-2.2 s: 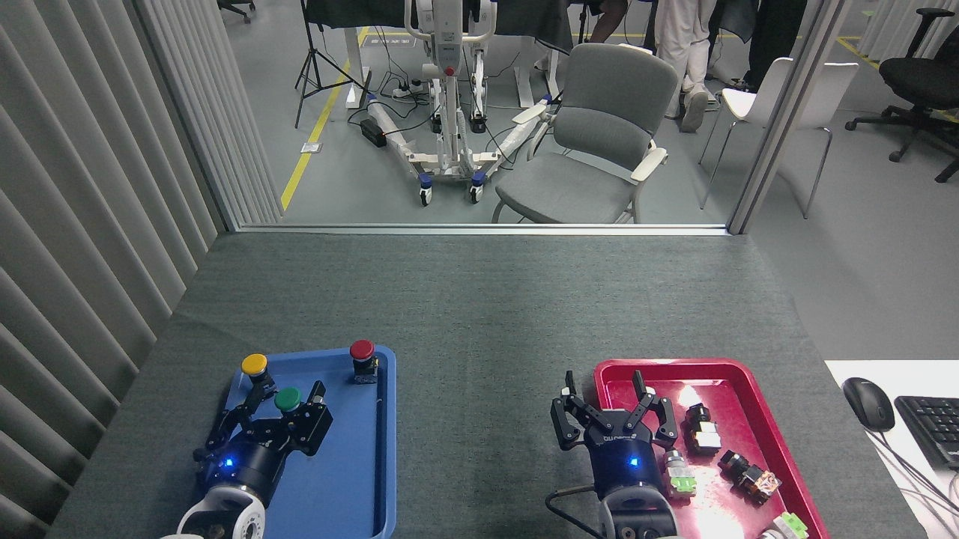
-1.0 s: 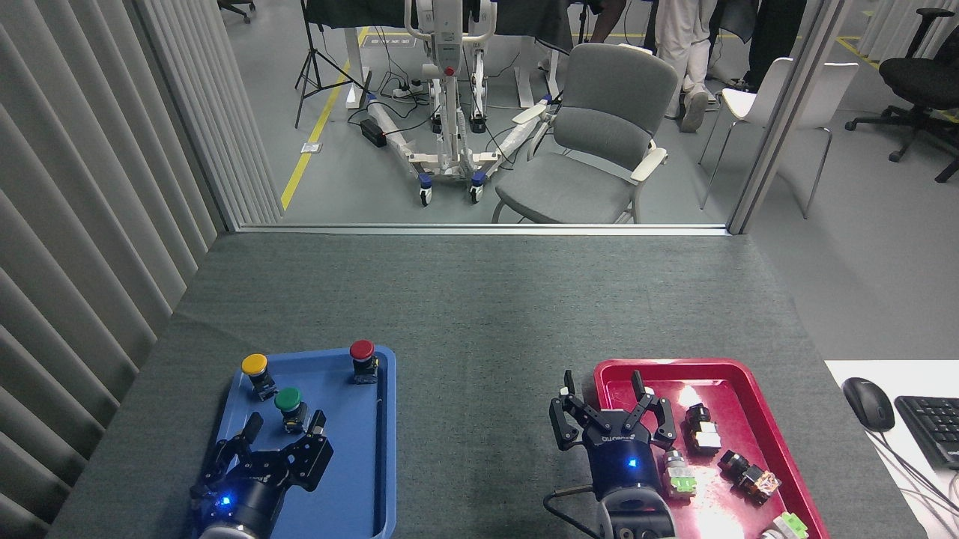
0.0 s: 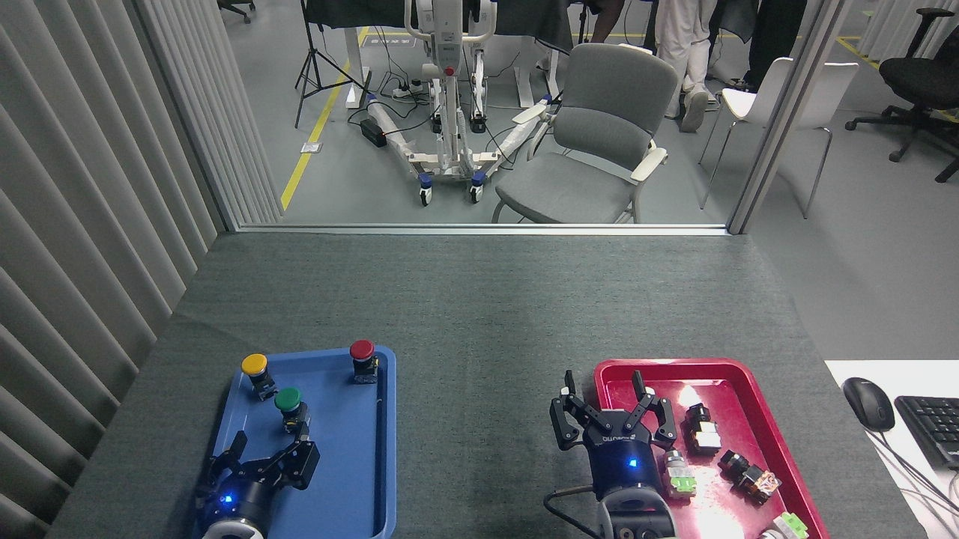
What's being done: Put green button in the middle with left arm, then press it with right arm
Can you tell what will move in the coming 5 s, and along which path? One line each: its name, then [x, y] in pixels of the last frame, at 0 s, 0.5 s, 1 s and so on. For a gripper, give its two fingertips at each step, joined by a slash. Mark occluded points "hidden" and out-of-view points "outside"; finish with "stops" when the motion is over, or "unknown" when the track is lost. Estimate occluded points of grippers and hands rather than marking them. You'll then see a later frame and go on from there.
green push button: [292, 410] [292, 410] [292, 410] [292, 410] [290, 415] [338, 412] [422, 404] [468, 409] [481, 421] [469, 426] [467, 430]
robot's left gripper: [244, 430]/[301, 421] [259, 414]/[316, 409] [263, 406]/[312, 401] [274, 399]/[301, 396] [282, 401]/[294, 400] [324, 404]/[332, 405] [440, 391]/[446, 395] [471, 395]/[476, 399] [492, 413]/[498, 417] [465, 416]/[486, 430] [455, 410]/[496, 438]

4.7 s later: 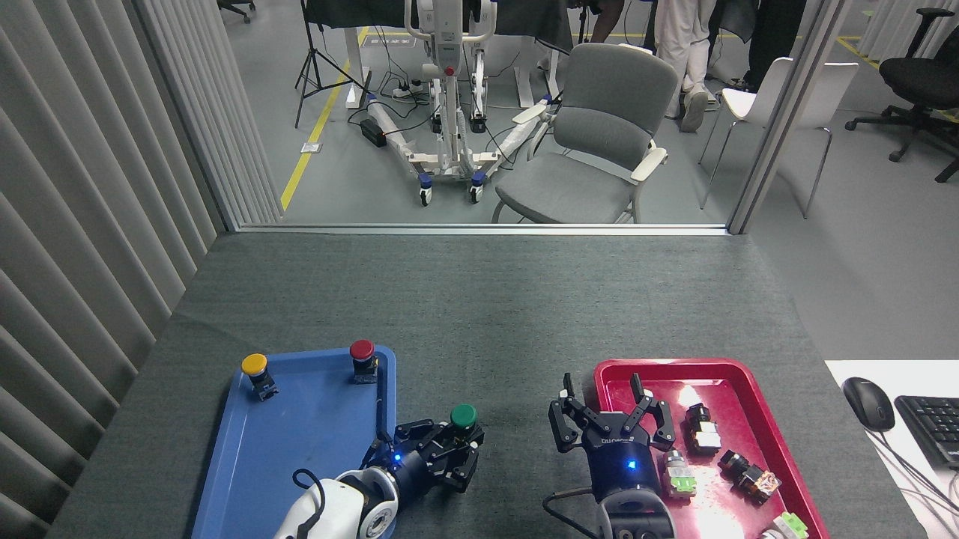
robot's left gripper: [450, 415]/[492, 442] [459, 404]/[500, 433] [341, 388]/[388, 402] [255, 403]/[310, 398] [239, 406]/[297, 400] [242, 386]/[303, 385] [211, 390]/[274, 384] [209, 398]/[274, 390] stops
robot's right gripper: [631, 375]/[569, 375] [631, 375]/[569, 376] [628, 375]/[567, 376] [626, 375]/[564, 376] [571, 373]/[542, 377] [500, 390]/[500, 390] [469, 389]/[469, 389] [454, 405]/[454, 405] [456, 417]/[456, 417] [465, 403]/[442, 411] [526, 381]/[467, 390]

